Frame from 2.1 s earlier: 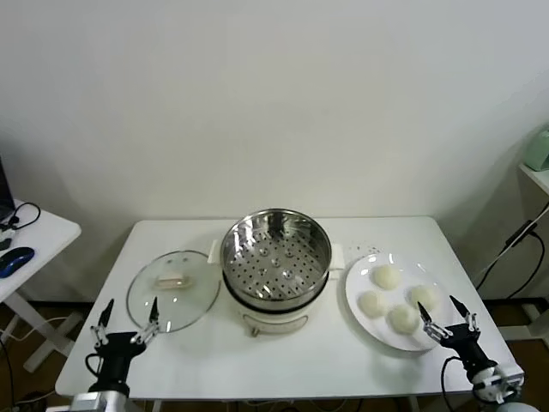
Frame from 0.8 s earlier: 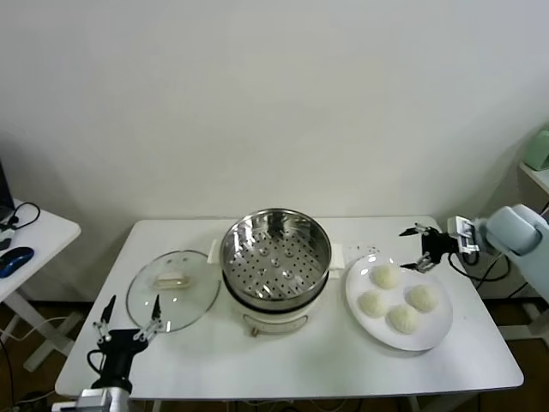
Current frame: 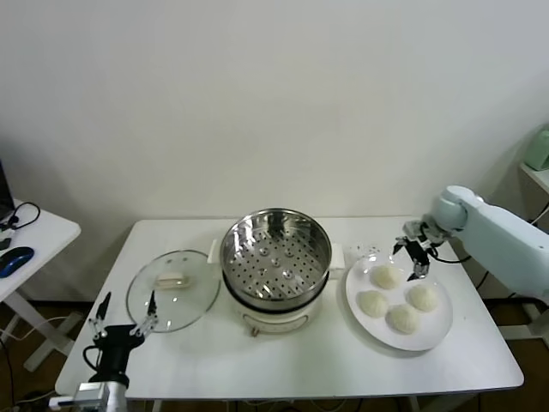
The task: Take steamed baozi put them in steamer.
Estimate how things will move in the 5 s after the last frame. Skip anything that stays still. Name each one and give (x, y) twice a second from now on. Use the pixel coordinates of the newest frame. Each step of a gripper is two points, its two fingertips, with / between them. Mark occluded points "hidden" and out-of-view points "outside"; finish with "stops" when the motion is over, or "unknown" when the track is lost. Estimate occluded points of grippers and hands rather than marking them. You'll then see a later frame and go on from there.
white steamed baozi: (387, 276) (386, 276) (385, 276) (384, 276) (383, 267) (362, 218) (319, 201) (288, 216) (281, 235) (279, 241) (279, 242)
robot's left gripper: (107, 297)/(150, 294) (104, 299)/(147, 296) (103, 301)/(145, 297) (102, 302)/(145, 298) (102, 303)/(144, 299) (105, 302)/(148, 299) (103, 304)/(146, 302) (101, 309)/(145, 307) stops
robot's right gripper: (390, 258)/(403, 285) (379, 263)/(392, 289) (377, 265)/(390, 291) (378, 269)/(387, 289) (375, 253)/(386, 273) (349, 203)/(368, 219) (293, 198)/(317, 207) (270, 224)/(295, 228) (269, 241)/(293, 243) (265, 248)/(290, 249) (267, 236)/(298, 237)

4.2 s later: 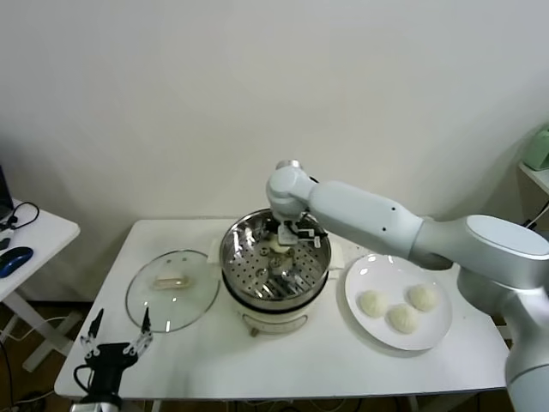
white steamed baozi: (373, 304) (373, 304) (373, 304) (373, 304) (373, 304) (373, 304) (373, 304) (373, 304) (372, 304) (371, 293) (361, 257)
robot's left gripper: (100, 313)/(144, 311) (100, 313)/(144, 310) (101, 310)/(145, 308) (105, 305)/(149, 304) (106, 304)/(150, 303) (104, 309)/(147, 308) stops
robot's right gripper: (267, 245)/(291, 246) (262, 246)/(292, 247) (277, 223)/(309, 226) (337, 197)/(363, 220) (380, 237)/(395, 267) (379, 280)/(391, 310) (368, 291)/(379, 320) (366, 292)/(377, 320) (367, 294)/(377, 318) (366, 289)/(374, 313) (362, 242)/(368, 265)

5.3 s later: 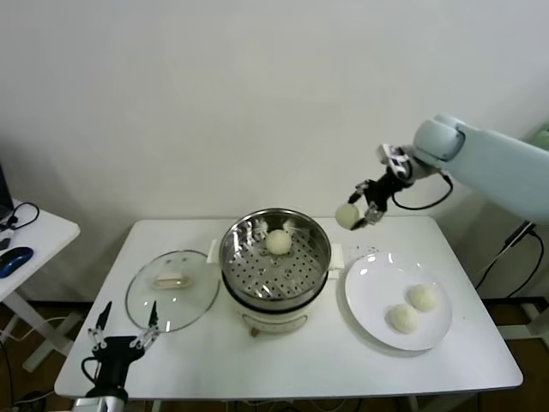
white steamed baozi: (347, 216) (297, 228) (256, 242) (253, 259) (253, 265) stops
robot's left gripper: (108, 306)/(151, 304) (113, 303)/(157, 305) (111, 305)/(155, 307) (107, 302)/(151, 303) (105, 298)/(149, 299) (105, 296)/(149, 296) (106, 292)/(150, 293) (108, 290)/(151, 291) (111, 294)/(153, 296) (113, 299)/(155, 301) (111, 301)/(153, 302)
robot's right gripper: (339, 203)/(344, 227) (276, 206)/(280, 229) (252, 239)/(256, 262) (251, 254)/(256, 276) (252, 257)/(258, 280) (251, 251)/(259, 279) (288, 222)/(301, 249) (364, 228)/(383, 257) (396, 274)/(415, 304) (397, 296)/(415, 326) (393, 303)/(411, 332)

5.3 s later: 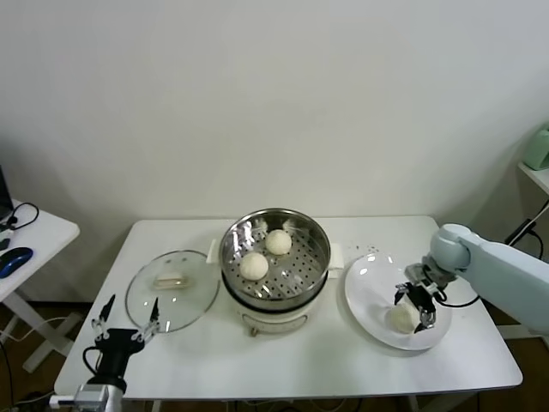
white steamed baozi: (404, 318) (403, 314) (400, 298) (373, 222) (322, 227) (287, 255) (278, 274) (282, 282) stops
robot's right gripper: (394, 306)/(412, 335) (393, 308)/(408, 332) (388, 288)/(405, 310) (357, 219)/(382, 232) (306, 225)/(334, 227) (268, 262)/(296, 258) (261, 281)/(289, 275) (266, 289)/(294, 283) (268, 294)/(296, 287) (264, 288)/(297, 281) (275, 251)/(310, 252)

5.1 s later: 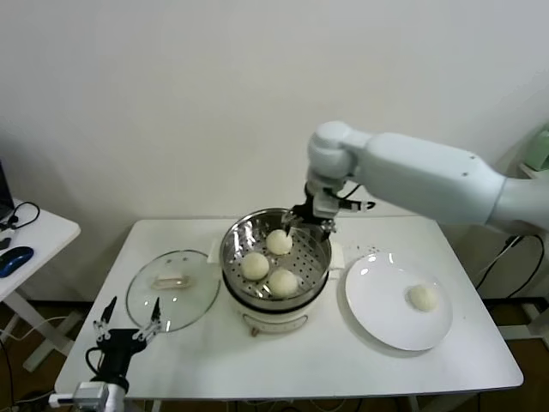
white steamed baozi: (423, 298) (423, 298) (423, 298) (423, 298) (423, 298) (422, 297) (415, 288) (389, 254) (349, 227) (313, 236) (303, 248)
robot's left gripper: (113, 301)/(154, 301) (118, 289)/(160, 290) (120, 287)/(162, 288) (114, 291)/(157, 291) (115, 293)/(157, 294) (114, 293)/(156, 294) (114, 297)/(156, 297) (117, 296)/(160, 296) (121, 293)/(164, 293) (121, 286)/(165, 287) (118, 284)/(162, 285)
robot's right gripper: (286, 239)/(321, 246) (368, 219)/(389, 247) (422, 255)/(436, 286) (426, 280)/(438, 310) (419, 283)/(430, 311) (417, 286)/(427, 312) (416, 284)/(424, 307) (389, 249)/(393, 270) (347, 208)/(350, 229) (302, 219)/(305, 240) (302, 243)/(306, 265)

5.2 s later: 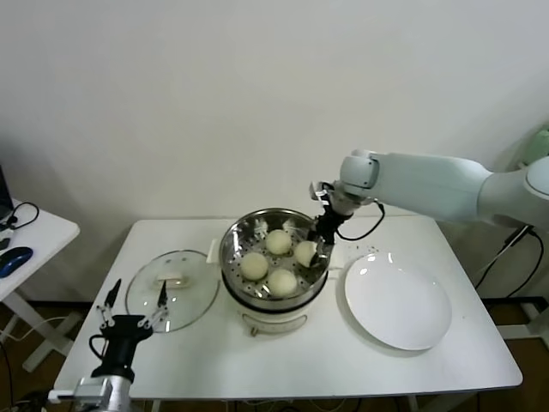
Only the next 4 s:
robot's left gripper: (117, 284)/(161, 284) (119, 282)/(162, 283) (119, 281)/(163, 282) (119, 278)/(162, 278) (115, 272)/(159, 272) (113, 265)/(157, 266) stops
robot's right gripper: (306, 246)/(309, 267) (306, 246)/(309, 269) (303, 241)/(307, 268) (304, 215)/(308, 243) (314, 177)/(311, 208) (343, 172)/(325, 201) (381, 191)/(351, 207) (409, 248)/(376, 254) (418, 271)/(384, 276)

